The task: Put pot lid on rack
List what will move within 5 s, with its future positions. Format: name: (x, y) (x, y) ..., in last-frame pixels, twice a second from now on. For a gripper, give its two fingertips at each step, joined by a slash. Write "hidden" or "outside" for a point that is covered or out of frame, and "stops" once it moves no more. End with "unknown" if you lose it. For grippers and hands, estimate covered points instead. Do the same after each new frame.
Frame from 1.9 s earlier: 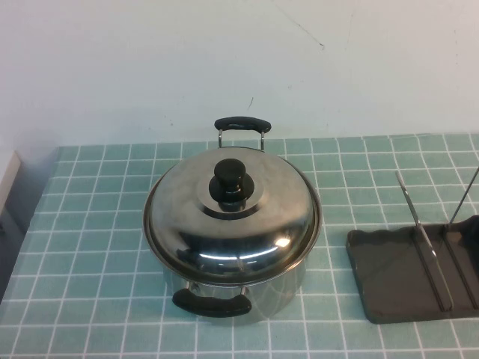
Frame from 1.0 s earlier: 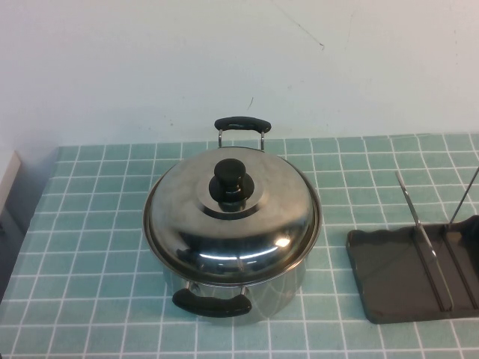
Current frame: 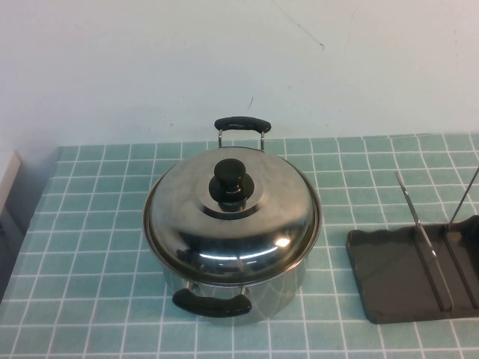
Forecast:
steel pot lid with black knob: (233, 214) (233, 214) (233, 214) (233, 214) (233, 214) (234, 213) (270, 207) (316, 200) (361, 193) (395, 167) (429, 141)
robot's left gripper: outside outside (107, 123)/(107, 123) (181, 130)/(232, 149) (205, 174)/(251, 188) (221, 171)/(250, 180) (264, 102)/(291, 108) (297, 105)/(322, 109) (316, 121)/(341, 127) (315, 124)/(339, 131) (295, 116)/(336, 126)
robot's right gripper: outside outside outside outside outside outside outside outside (459, 180)/(460, 196) (432, 146)/(432, 152) (433, 144)/(434, 144)

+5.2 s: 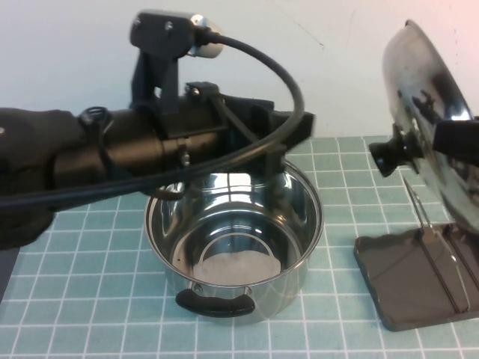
steel pot lid with black knob: (443, 131) (454, 154) (446, 188) (445, 206) (448, 219) (457, 214) (463, 209) stops
robot's left gripper: (270, 106)/(303, 115) (228, 118)/(229, 119) (225, 177)/(226, 178) (227, 180)/(228, 180) (235, 195)/(235, 195) (235, 203)/(235, 203) (226, 196)/(227, 196) (124, 195)/(124, 195) (72, 261)/(72, 261) (102, 312)/(102, 312) outside
robot's right gripper: (444, 133)/(444, 133) (469, 163)/(470, 163) (431, 175)/(432, 174) (427, 187)/(431, 186) (428, 200)/(439, 195) (431, 191)/(453, 179) (476, 179)/outside outside stops

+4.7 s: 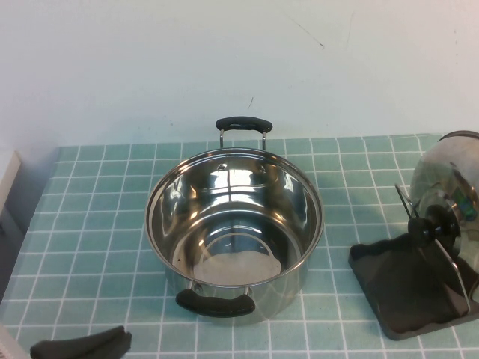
robot's left gripper: (117, 336)/(117, 336) outside outside outside outside outside outside outside outside outside outside

